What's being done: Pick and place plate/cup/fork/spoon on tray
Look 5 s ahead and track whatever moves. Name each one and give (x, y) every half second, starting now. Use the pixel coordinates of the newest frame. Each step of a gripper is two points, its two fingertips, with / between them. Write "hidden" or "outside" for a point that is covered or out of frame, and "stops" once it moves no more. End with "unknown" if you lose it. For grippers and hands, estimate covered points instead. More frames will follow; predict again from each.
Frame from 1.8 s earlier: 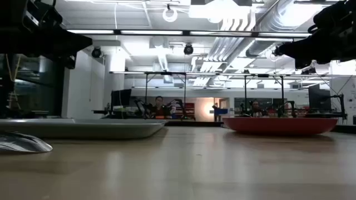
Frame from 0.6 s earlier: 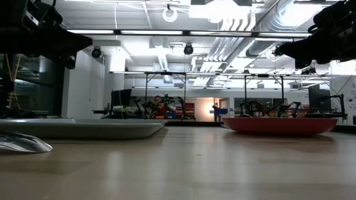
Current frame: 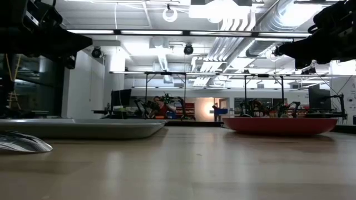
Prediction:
metal spoon with wooden handle: (23, 143) (23, 143) (23, 143) (23, 143) (23, 143) (23, 143) (24, 140) (26, 129) (59, 89) (112, 31) (132, 9)
robot's left gripper: (93, 43)/(93, 43) (93, 43)/(93, 43) (92, 22)/(92, 22) (79, 15)/outside outside outside outside outside (25, 48)/(18, 44) (116, 34)/(114, 31) (143, 5)/(141, 2)

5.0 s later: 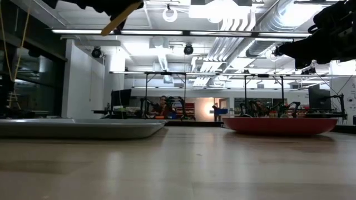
metal spoon with wooden handle: (132, 9) (161, 19) (171, 46) (170, 42) (167, 37) (165, 35) (165, 33) (165, 34) (168, 36) (173, 46) (172, 56)
robot's left gripper: (143, 5)/(141, 2) (170, 15)/(169, 12) (176, 50)/(175, 48) (171, 40)/(170, 38) (172, 40)/(171, 37) (171, 33)/(170, 30) (167, 35)/(166, 32) (170, 36)/(169, 33) (171, 37)/(169, 34) (169, 40)/(167, 33) (157, 54)/(157, 53)
robot's right gripper: (278, 50)/(278, 50) (278, 50)/(278, 50) (278, 51)/(278, 51) (278, 46)/(278, 46) (259, 25)/(259, 25) (189, 43)/(189, 48) (185, 19)/(184, 26) (181, 16)/(179, 23) (181, 20)/(181, 20) (186, 29)/(186, 29) (180, 51)/(180, 51)

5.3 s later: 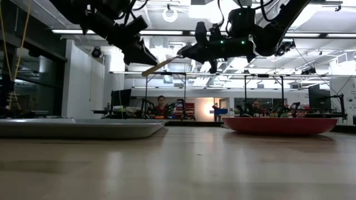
metal spoon with wooden handle: (167, 61) (167, 60) (167, 59) (166, 58) (160, 65) (145, 84) (129, 107) (119, 119) (115, 122) stops
robot's left gripper: (156, 59)/(156, 63) (157, 60)/(158, 65) (156, 66)/(159, 71) (155, 67)/(156, 69) (146, 75)/(147, 75) (127, 82)/(127, 82) (110, 109)/(111, 109) (102, 121)/(102, 121) (103, 122)/(106, 122) (116, 107)/(120, 107) (103, 115)/(103, 115)
robot's right gripper: (183, 53)/(183, 53) (183, 51)/(183, 51) (182, 50)/(182, 50) (183, 49)/(183, 49) (185, 49)/(188, 54) (187, 53)/(192, 60) (187, 61)/(192, 67) (187, 63)/(192, 69) stops

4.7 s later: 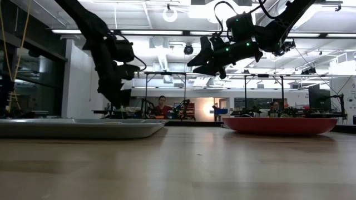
robot's left gripper: (118, 107)/(118, 106) (101, 115)/(101, 115) (97, 125)/(97, 125) (96, 122)/(96, 122) (96, 120)/(96, 120) (104, 115)/(104, 115) (99, 122)/(99, 122) (99, 121)/(99, 121) (129, 79)/(129, 79) (148, 41)/(148, 41) (149, 38)/(149, 38)
robot's right gripper: (188, 65)/(193, 71) (188, 65)/(193, 71) (188, 66)/(193, 72) (188, 66)/(193, 72) (188, 67)/(193, 73) (187, 67)/(192, 73) (188, 67)/(193, 73) (188, 67)/(193, 73) (205, 72)/(211, 75) (268, 98)/(277, 96) (295, 119)/(306, 117)

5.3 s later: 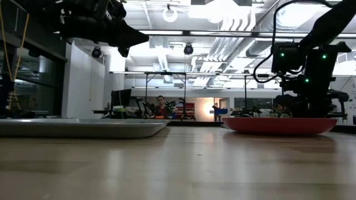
red plate: (280, 126) (269, 126) (264, 121) (261, 119) (258, 118) (249, 109) (233, 89) (208, 80) (170, 85) (129, 93) (95, 103)
robot's left gripper: (149, 39)/(149, 39) (149, 39)/(149, 39) (149, 39)/(149, 39) (149, 39)/(149, 39) (149, 39)/(149, 39) (148, 42)/(148, 42) (148, 43)/(148, 43) (150, 40)/(150, 40) (146, 20)/(146, 20) (145, 16)/(145, 16) (146, 19)/(146, 19)
robot's right gripper: (297, 129)/(309, 127) (298, 126)/(299, 126) (291, 113)/(291, 113) (286, 109)/(286, 109) (284, 109)/(284, 109) (275, 105)/(275, 105) (260, 92)/(260, 92) (233, 86)/(233, 86) (186, 94)/(186, 94) (144, 101)/(144, 101) (135, 105)/(135, 105)

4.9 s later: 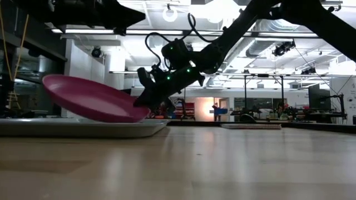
red plate: (96, 100) (94, 114) (96, 118) stops
robot's left gripper: (145, 17)/(145, 17) (146, 21)/(146, 21) (146, 24)/(146, 24) (145, 27)/(145, 27) (146, 28)/(145, 27) (120, 31)/(105, 9) outside outside outside outside outside
robot's right gripper: (135, 105)/(135, 105) (133, 103)/(137, 106) (143, 95)/(149, 100) (181, 82)/(186, 86) (217, 38)/(217, 47) (218, 40)/(218, 50) (218, 44)/(219, 54) stops

